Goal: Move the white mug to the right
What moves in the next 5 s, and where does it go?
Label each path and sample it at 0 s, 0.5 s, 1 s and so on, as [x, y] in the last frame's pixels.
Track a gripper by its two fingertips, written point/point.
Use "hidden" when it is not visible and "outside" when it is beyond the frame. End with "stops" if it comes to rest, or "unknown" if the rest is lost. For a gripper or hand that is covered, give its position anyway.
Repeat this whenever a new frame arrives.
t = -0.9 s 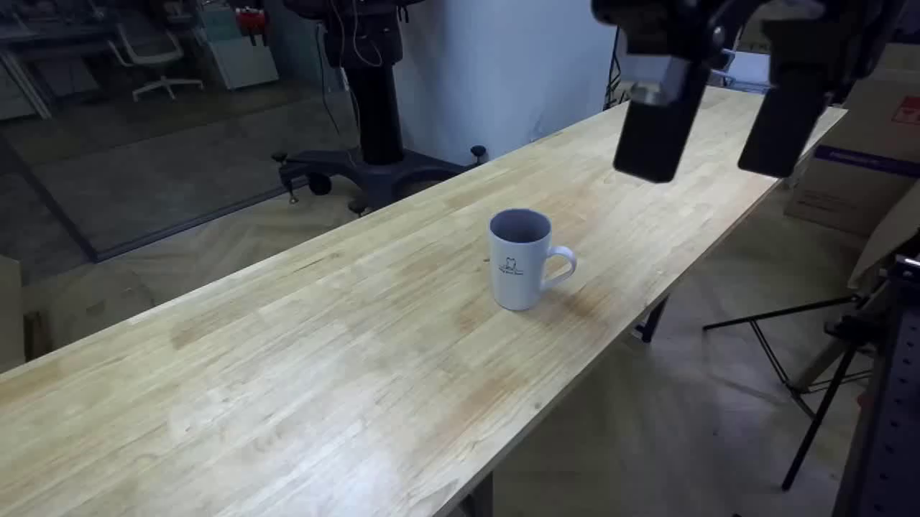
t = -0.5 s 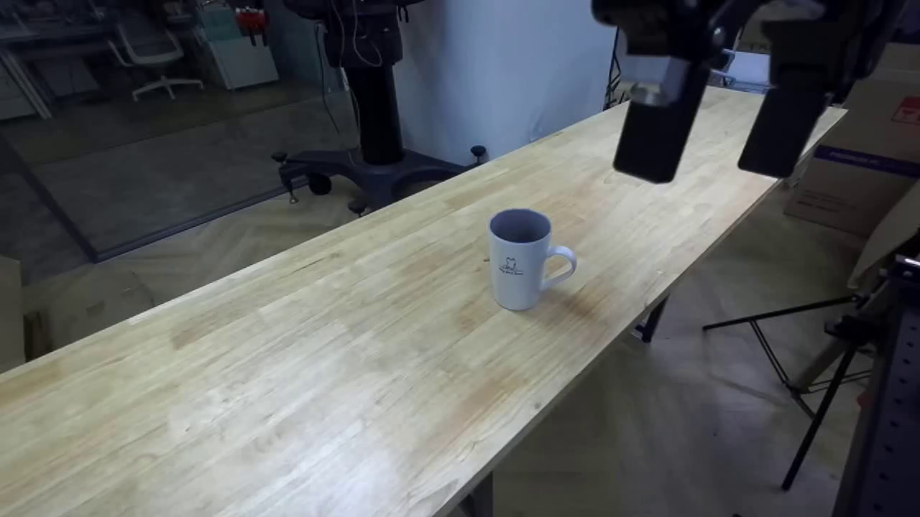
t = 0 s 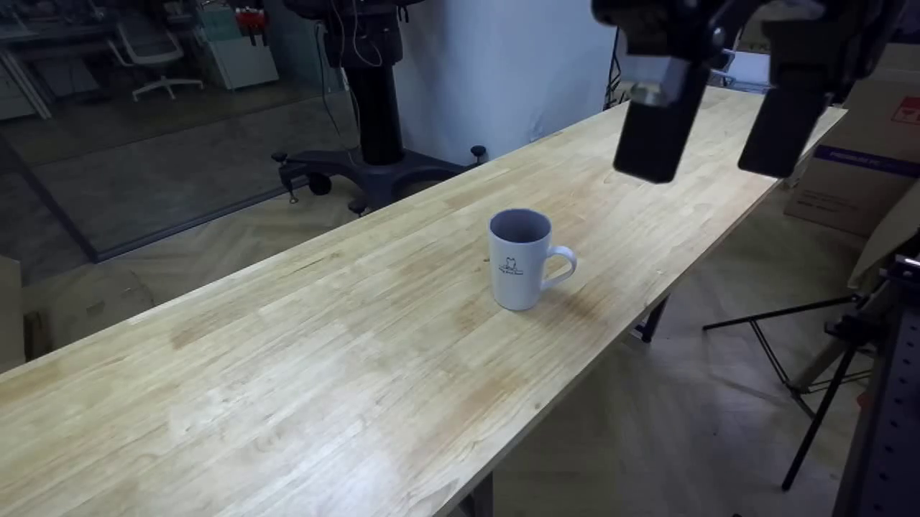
gripper: [756, 174]/[645, 181] [667, 98]/[567, 92] [687, 88]/[607, 99] [650, 134]/[580, 148] [615, 161]/[548, 174] [631, 177]/[568, 188] [612, 197]/[554, 211] [586, 205]/[531, 222] [570, 220]/[532, 235] [544, 230]/[533, 235] [536, 231]/[530, 233]

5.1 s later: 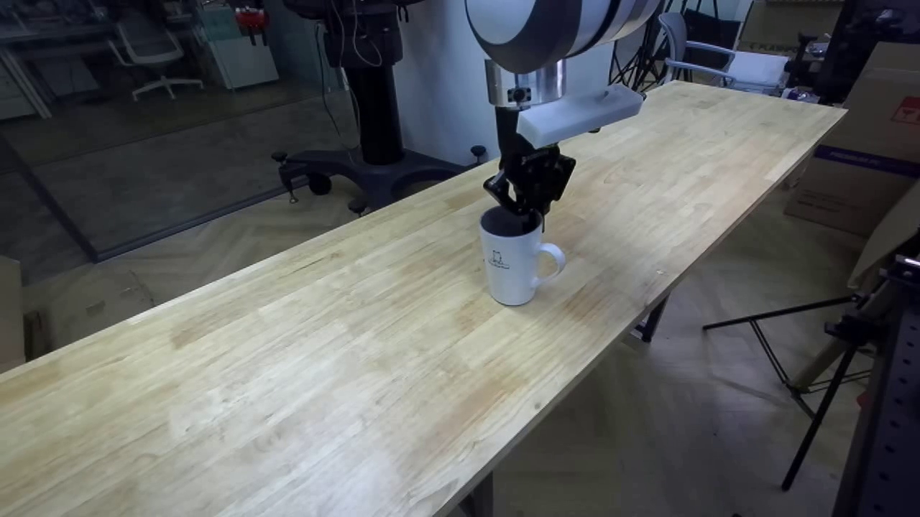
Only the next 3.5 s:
white mug: [516, 254] [515, 237] [535, 211] [537, 204] [529, 201] [524, 190] stops
gripper: [536, 231]/[530, 233] [537, 216]/[531, 217] [564, 196]/[557, 195] [564, 194]/[558, 193] [552, 197]/[547, 194] [542, 192]/[539, 189] [538, 195]/[527, 175] [542, 165]/[520, 128]

